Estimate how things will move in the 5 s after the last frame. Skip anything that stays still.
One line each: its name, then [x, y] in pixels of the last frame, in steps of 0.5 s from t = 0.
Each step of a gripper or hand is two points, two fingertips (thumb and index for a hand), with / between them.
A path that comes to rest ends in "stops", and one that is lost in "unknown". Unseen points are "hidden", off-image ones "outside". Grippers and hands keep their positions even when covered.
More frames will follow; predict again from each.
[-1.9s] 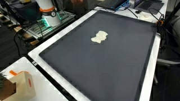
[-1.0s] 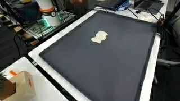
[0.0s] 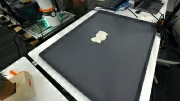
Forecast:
white dough scraper with markers: hidden hidden hidden hidden hidden hidden [94, 1] [97, 6] [99, 12] [102, 18] [102, 23]
human hand: [83, 2]/[79, 4] [91, 1]/[89, 3] outside outside outside outside outside outside outside outside outside
gripper: outside outside outside outside outside outside [94, 1]/[94, 0] [98, 7]/[98, 6] [99, 10]/[99, 10] [100, 21]/[100, 20] [101, 26]/[101, 25]

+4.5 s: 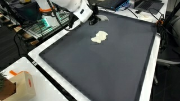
white dough scraper with markers: [102, 18] [102, 23] [103, 28] [103, 31] [103, 31] [100, 31] [95, 29] [92, 25] [90, 20] [90, 17] [91, 19]
gripper: [100, 20]/[100, 20] [101, 25]/[101, 25] [102, 29]/[102, 29] [102, 32]/[102, 32] [102, 32]/[102, 32] [99, 31]/[99, 31] [94, 30]/[94, 29] [90, 27]/[91, 27] [89, 21]/[89, 21] [88, 18]/[89, 18] [89, 21]/[90, 21]

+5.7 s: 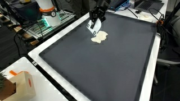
white dough scraper with markers: [94, 27] [95, 29] [96, 31] [96, 33] [98, 34] [100, 33] [103, 29] [105, 22] [105, 14] [105, 8] [105, 6]
gripper: [92, 29]/[92, 29] [93, 32]/[93, 32] [94, 33]/[94, 34] [94, 35]/[94, 35] [96, 36]/[96, 36] [98, 36]/[99, 36] [102, 32]/[102, 32] [105, 25]/[105, 25] [104, 18]/[104, 17] [104, 12]/[104, 12] [104, 10]/[104, 10]

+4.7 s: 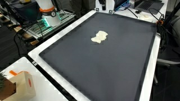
white dough scraper with markers: [105, 6] [104, 6] [103, 13] [100, 24] [97, 34] [95, 38] stops
gripper: [104, 10]/[104, 10] [104, 10]/[104, 10] [102, 15]/[102, 15] [99, 28]/[99, 28] [96, 35]/[96, 35] [94, 39]/[95, 39] [95, 40]/[95, 40] stops

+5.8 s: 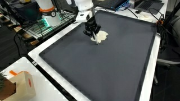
white dough scraper with markers: [95, 38] [94, 37] [93, 36] [93, 36] [92, 36] [90, 36] [90, 34] [92, 28] [94, 21] [97, 13] [99, 8]
small piece of pale dough: [93, 39] [93, 39] [92, 39] [92, 39] [91, 39] [88, 40] stops
gripper: [94, 39]/[95, 39] [94, 38]/[94, 38] [93, 37]/[93, 37] [92, 37]/[93, 36] [91, 37]/[91, 37] [89, 37]/[89, 37] [89, 36]/[89, 36] [92, 31]/[92, 31] [94, 25]/[94, 25] [96, 17]/[96, 17] [98, 12]/[99, 12]

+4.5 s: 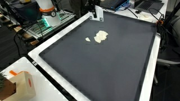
white dough scraper with markers: [96, 14] [99, 8] [100, 8] [103, 7] [102, 5] [103, 7] [104, 13] [104, 18] [103, 22] [101, 24] [99, 27]
gripper: [96, 18]/[96, 17] [98, 12]/[98, 12] [100, 12]/[100, 12] [104, 11]/[104, 10] [102, 8]/[102, 8] [102, 11]/[102, 11] [102, 17]/[102, 17] [103, 20]/[103, 19] [102, 23]/[102, 22] [100, 24]/[101, 24] [98, 28]/[98, 28]

